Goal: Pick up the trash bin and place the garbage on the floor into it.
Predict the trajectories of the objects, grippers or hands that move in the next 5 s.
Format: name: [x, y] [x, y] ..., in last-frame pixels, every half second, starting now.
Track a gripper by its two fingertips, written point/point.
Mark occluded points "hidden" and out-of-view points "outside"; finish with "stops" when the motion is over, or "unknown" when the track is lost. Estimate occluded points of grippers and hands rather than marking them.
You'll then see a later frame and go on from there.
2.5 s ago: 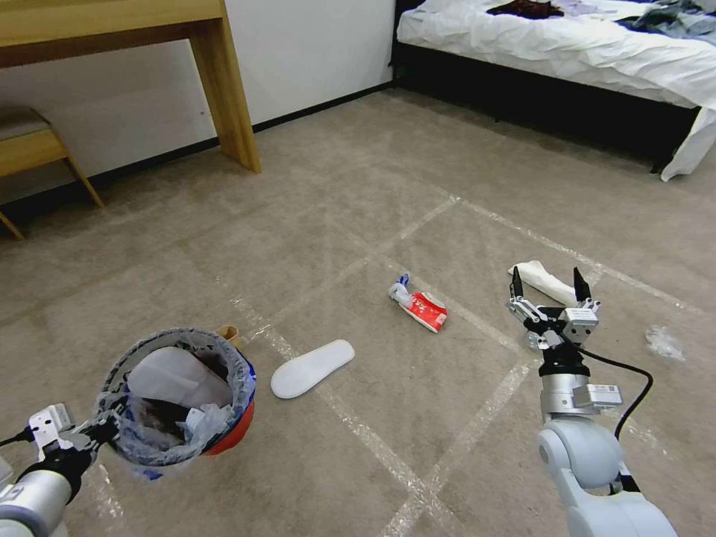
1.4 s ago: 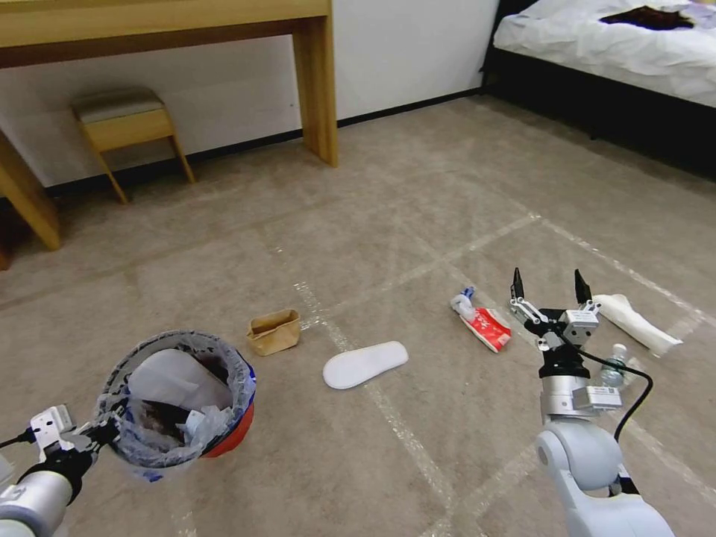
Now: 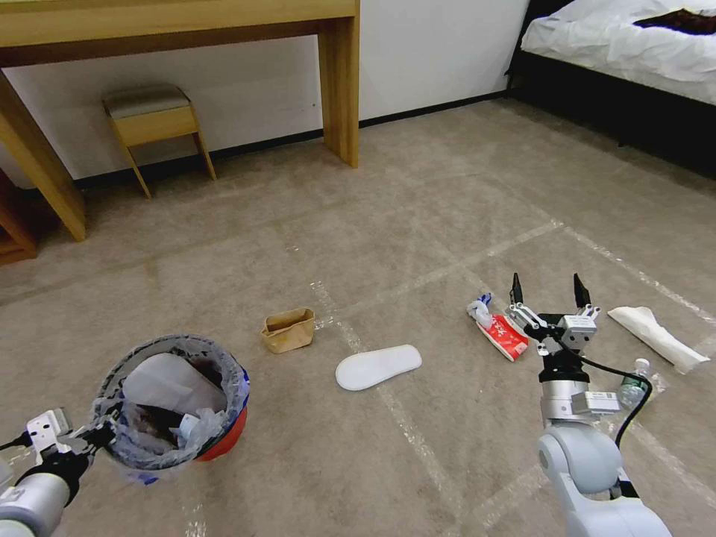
red trash bin with liner: [171, 406] [167, 406] [162, 407] [158, 407] [156, 407] [156, 407] [156, 411] [156, 417] [154, 423] [151, 427] [149, 430]
white slipper: [377, 368] [378, 377] [379, 385] [379, 394] [380, 403] [382, 411] stops
robot's left gripper: [118, 406]/[119, 405] [110, 411]/[110, 411] [104, 409]/[105, 409] [103, 409]/[103, 408] [99, 409]/[100, 409] [99, 410]/[101, 410] [101, 411]/[103, 411] [103, 419]/[104, 418] [101, 423]/[102, 423] [98, 431]/[100, 430] [94, 433]/[95, 433]
robot's right gripper: [578, 278]/[518, 276] [578, 277]/[518, 276] [578, 276]/[518, 274] [579, 276]/[519, 274] [579, 275]/[518, 274] [574, 272]/[514, 272] [578, 278]/[522, 274] [514, 377]/[476, 355] [475, 450]/[437, 428] [433, 456]/[399, 435] [416, 450]/[383, 429]

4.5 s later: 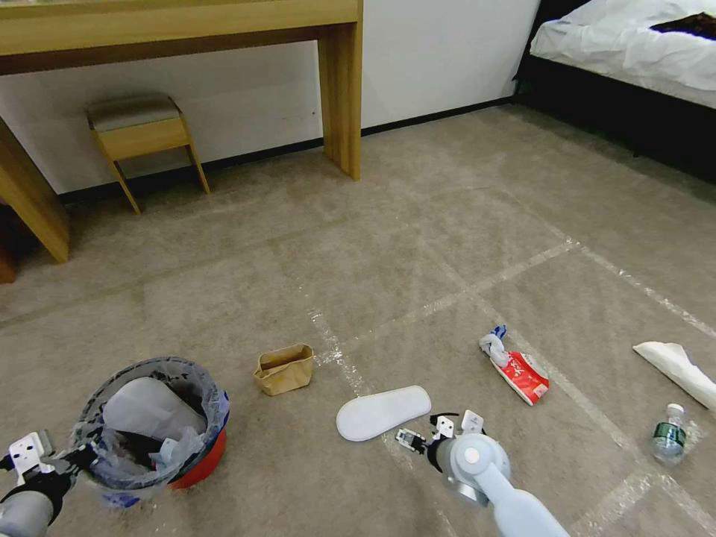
robot's left gripper: [98, 431]/[100, 430] [94, 433]/[95, 433] [95, 430]/[96, 429] [93, 432]/[93, 431] [93, 433]/[94, 433] [89, 436]/[90, 435] stops
robot's right gripper: [433, 456]/[399, 435] [416, 450]/[383, 429] [412, 444]/[380, 423] [411, 437]/[379, 417] [408, 428]/[377, 408] [404, 424]/[374, 404] [407, 423]/[377, 403] stops

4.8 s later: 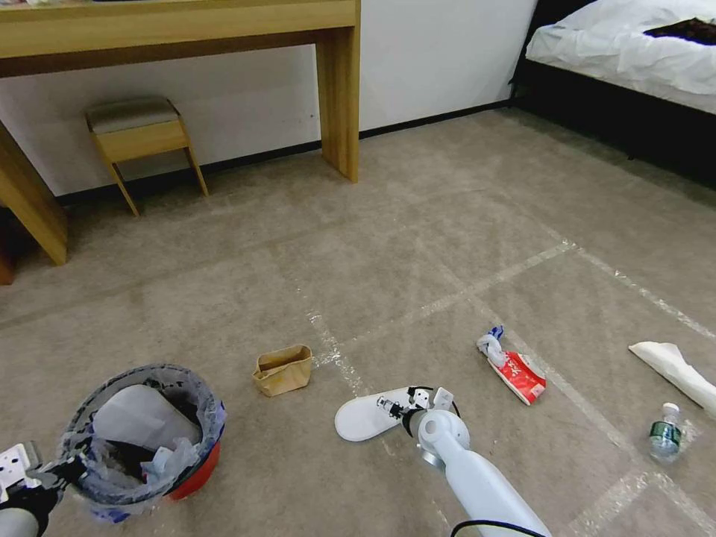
red trash bin with liner: [144, 437] [146, 438] [148, 439] [149, 439] [148, 438] [150, 438] [151, 437] [158, 431] [172, 421] [190, 415] [197, 414]
white slipper: [380, 413] [380, 410] [379, 408] [379, 405] [380, 400] [383, 396] [386, 392] [406, 358] [408, 268] [345, 197] [252, 235]
robot's left gripper: [87, 441]/[88, 440] [89, 441]/[91, 440] [91, 441]/[92, 440] [92, 443]/[93, 442] [91, 442]/[93, 441] [94, 441]/[95, 440] [95, 440]/[96, 439] [102, 433]/[103, 432] [119, 421]/[120, 421] [136, 412]/[137, 411] [147, 408]/[148, 408]
robot's right gripper: [409, 420]/[380, 401] [404, 417]/[375, 397] [399, 411]/[369, 393] [397, 407]/[369, 388] [391, 398]/[377, 388] [386, 395]/[383, 393] [387, 389]/[387, 389] [406, 352]/[405, 352] [405, 266]/[405, 266] [338, 202]/[337, 202] [237, 246]/[236, 247]

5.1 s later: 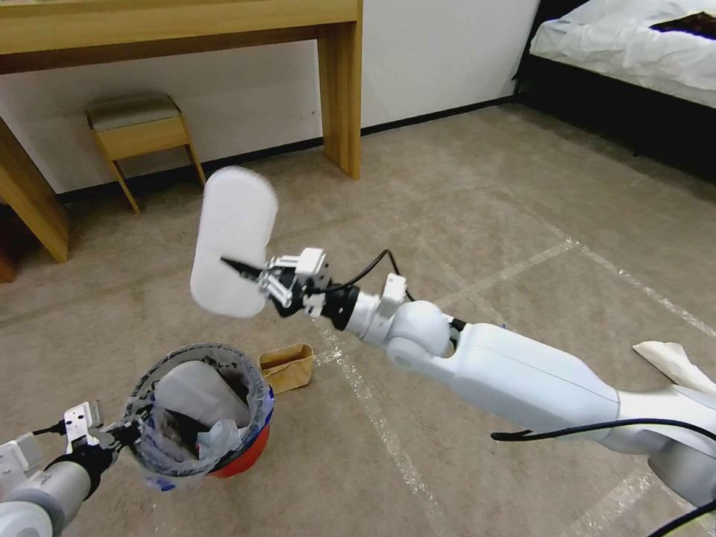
white slipper: [234, 243] [212, 304] [200, 349] [188, 371] [188, 379] [195, 384] [201, 389] [207, 397] [209, 396] [208, 389] [207, 387]
robot's left gripper: [149, 407]/[149, 407] [150, 402]/[151, 401] [150, 399]/[151, 399] [153, 398]/[154, 398] [154, 399]/[155, 399] [154, 400]/[155, 400] [157, 400]/[158, 400] stops
robot's right gripper: [229, 260]/[229, 260] [210, 315]/[210, 316] [203, 360]/[203, 360] [188, 383]/[188, 384] [196, 392]/[195, 392] [202, 396]/[202, 396] [206, 398]/[206, 398] [216, 408]/[216, 408] [215, 405]/[215, 405] [216, 396]/[216, 396] [215, 391]/[215, 392]

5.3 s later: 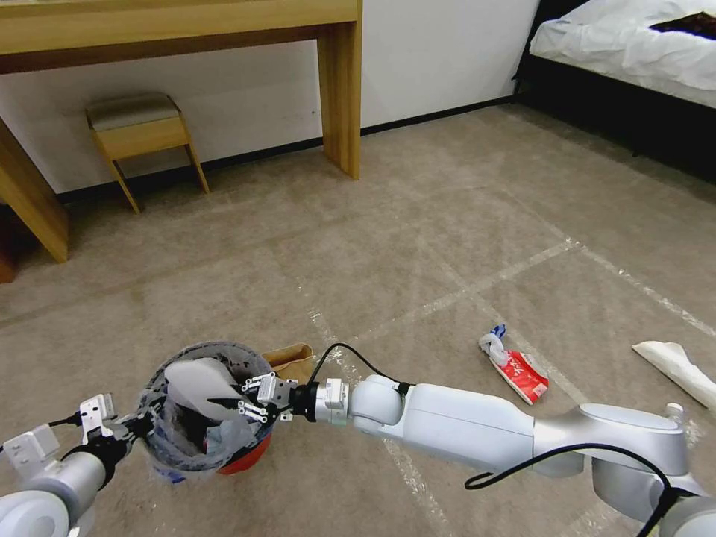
red trash bin with liner: [207, 409] [207, 410] [208, 411] [207, 412] [201, 411] [192, 412] [183, 413] stops
white slipper: [206, 390] [207, 392] [208, 394] [208, 395] [202, 394] [193, 395] [185, 395] stops
robot's left gripper: [162, 399]/[163, 399] [163, 400]/[164, 400] [162, 401]/[163, 401] [159, 402]/[160, 402] [151, 401]/[152, 401] [142, 405]/[143, 405] [132, 407]/[133, 406] stops
robot's right gripper: [216, 390]/[215, 397] [222, 378]/[212, 415] [227, 346]/[210, 400] [233, 316]/[212, 369] [283, 265]/[256, 312] [364, 200]/[328, 234] [523, 156]/[473, 167] [603, 207]/[540, 211] [613, 237]/[549, 236] [601, 242]/[540, 240] [596, 243]/[535, 242]

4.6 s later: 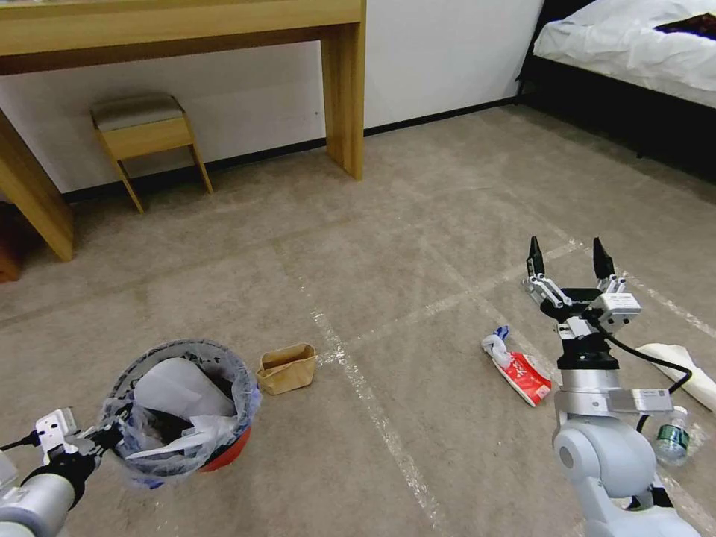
white slipper: [182, 392] [182, 392] [180, 393] [176, 393] [174, 394] [173, 394] [171, 393] [169, 393] [168, 393] [171, 391] [173, 389]
robot's left gripper: [128, 406]/[129, 406] [128, 408]/[129, 407] [127, 409]/[128, 408] [121, 409]/[122, 408] [119, 410]/[120, 410] [118, 412]/[119, 411] [117, 410]/[118, 410] [112, 410]/[113, 409] [111, 412]/[112, 411] [122, 404]/[124, 403] [120, 404]/[121, 403]
robot's right gripper: [599, 243]/[537, 241] [595, 243]/[534, 242] [591, 246]/[530, 246] [588, 247]/[524, 248] [585, 250]/[520, 251] [579, 250]/[515, 253] [578, 248]/[514, 252] [565, 232]/[503, 241] [552, 229]/[492, 241] [426, 275]/[387, 305] [370, 333]/[342, 369]

